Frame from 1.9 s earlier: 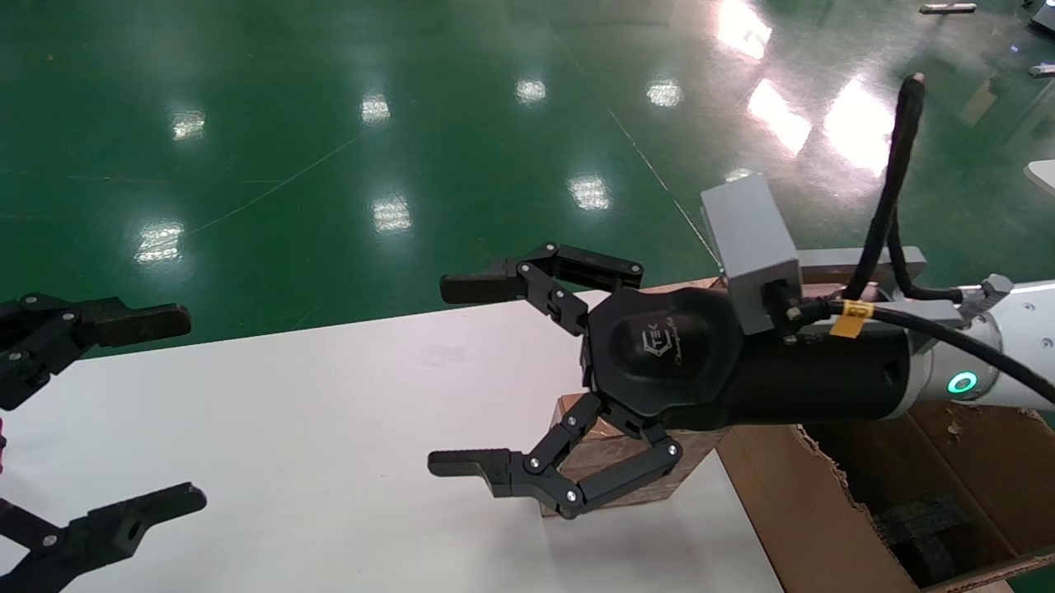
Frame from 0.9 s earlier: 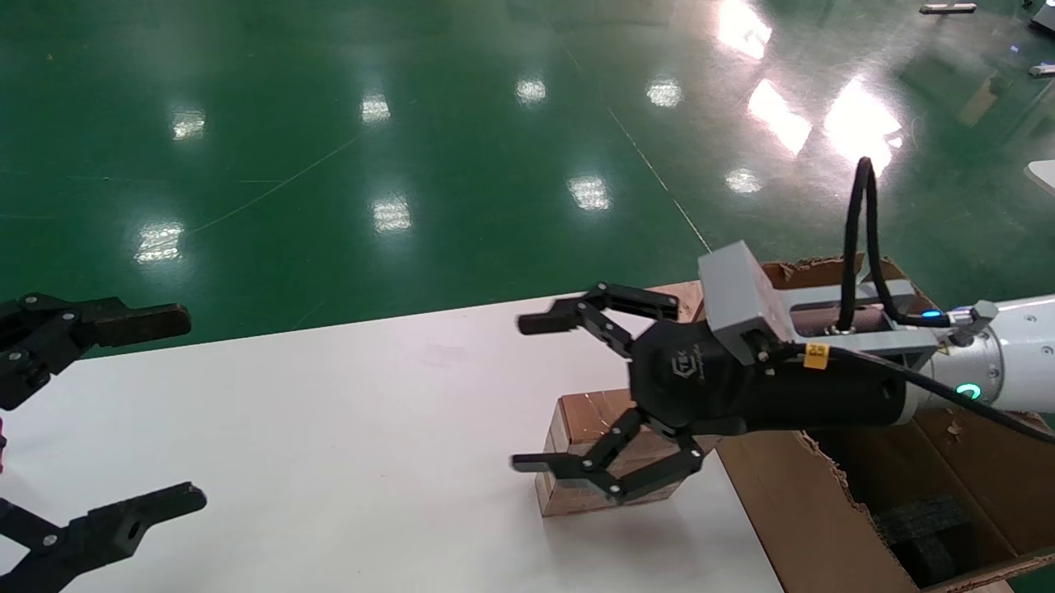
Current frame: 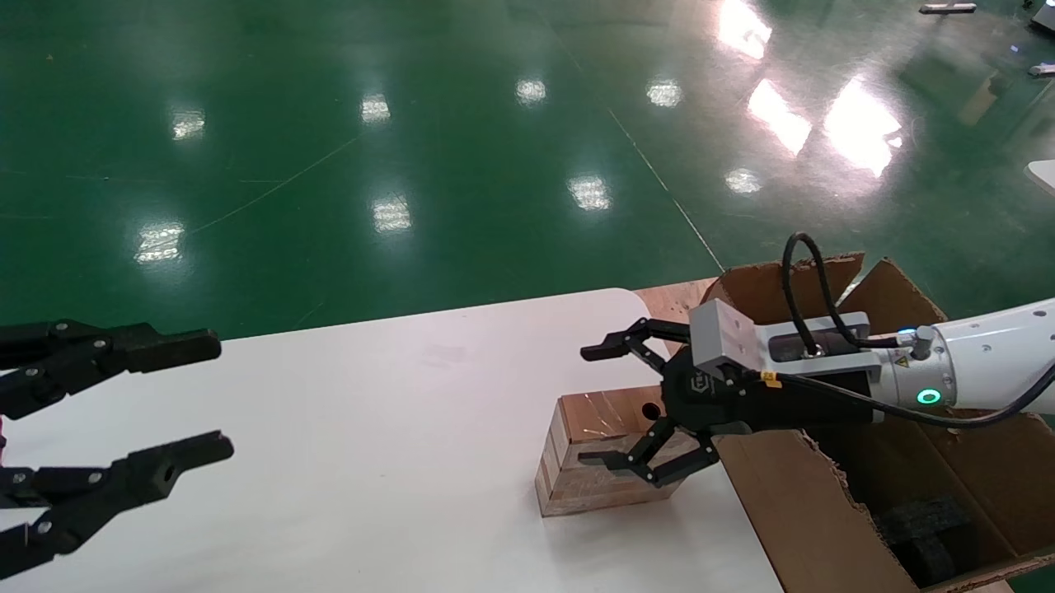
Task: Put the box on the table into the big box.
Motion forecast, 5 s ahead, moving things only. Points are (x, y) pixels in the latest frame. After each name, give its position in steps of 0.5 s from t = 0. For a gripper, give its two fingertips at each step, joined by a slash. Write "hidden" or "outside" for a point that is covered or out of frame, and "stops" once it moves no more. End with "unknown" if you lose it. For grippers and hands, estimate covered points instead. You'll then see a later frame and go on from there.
small brown cardboard box: (625, 450) (625, 450) (625, 450) (625, 450) (625, 450) (625, 450) (625, 449) (631, 396) (706, 260) (942, 266) (958, 325)
robot's left gripper: (111, 453)/(105, 351) (124, 416)/(121, 378) (125, 401)/(124, 392) (125, 400)/(124, 392) (125, 400)/(124, 392) (124, 413)/(121, 380) (114, 446)/(108, 355) (94, 478)/(88, 337) (100, 471)/(93, 341) (118, 436)/(113, 362) (124, 407)/(123, 385)
robot's right gripper: (580, 453)/(580, 370) (617, 467)/(614, 387) (628, 466)/(625, 387) (630, 462)/(627, 385) (632, 459)/(629, 382) (630, 458)/(627, 384) (624, 449)/(622, 394) (615, 393)/(616, 360) (732, 188)/(745, 164) (944, 200)/(966, 185) (971, 271)/(994, 262)

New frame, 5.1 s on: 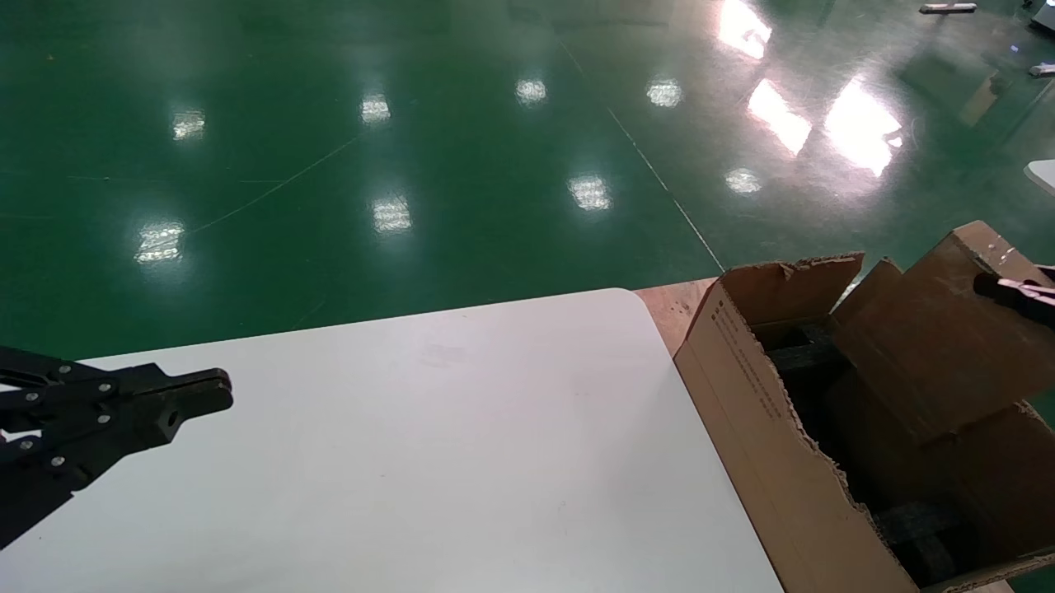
small brown cardboard box: (956, 334) (954, 366) (955, 384) (956, 403) (949, 407) (939, 405) (934, 407) (929, 409) (926, 413) (926, 420) (914, 427)
robot's left gripper: (124, 405)/(123, 387) (125, 400)/(124, 392) (125, 400)/(124, 392) (125, 400)/(124, 392) (125, 400)/(124, 392) (125, 400)/(124, 392) (125, 400)/(124, 392) (125, 400)/(124, 392) (124, 412)/(122, 381) (114, 446)/(108, 355) (93, 479)/(87, 336)
robot's right gripper: (968, 275)/(991, 267) (975, 305)/(998, 300) (991, 329)/(1016, 324) (990, 357)/(1014, 352) (961, 354)/(985, 349) (945, 347)/(970, 342) (944, 351)/(970, 346) (948, 350)/(974, 345) (941, 360)/(965, 356) (934, 365)/(959, 361) (932, 367)/(964, 362)

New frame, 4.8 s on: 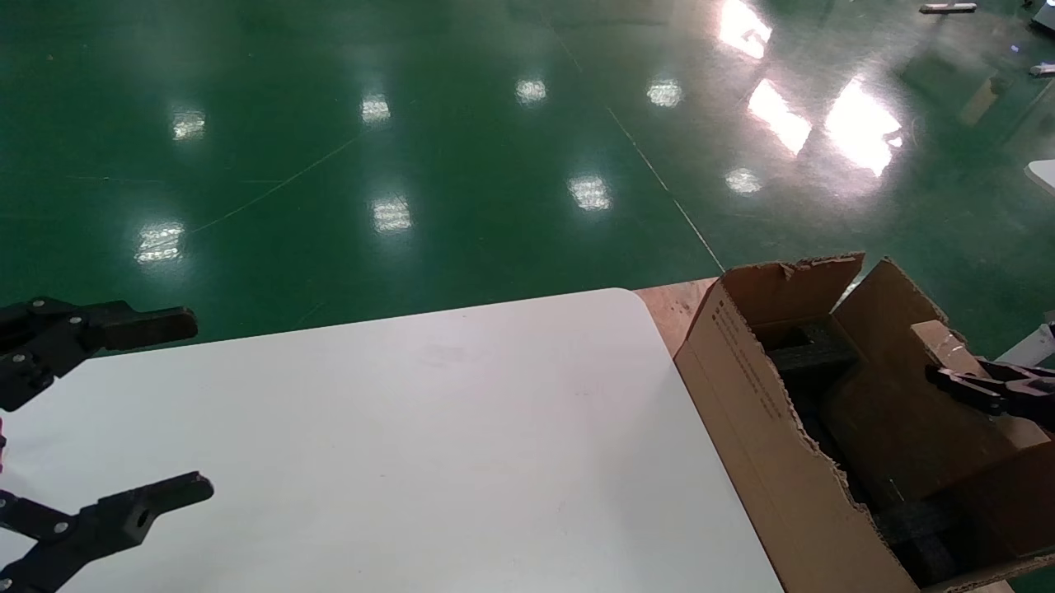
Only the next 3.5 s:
small brown cardboard box: (925, 422) (899, 436) (873, 450) (862, 456) stops
robot's left gripper: (101, 468)/(94, 341) (86, 487)/(80, 332) stops
robot's right gripper: (933, 367)/(960, 362) (924, 363)/(967, 355) (847, 276)/(897, 255) (748, 202)/(794, 168) (729, 195)/(774, 158) (663, 198)/(701, 157) (588, 214)/(618, 162) (517, 269)/(539, 192)

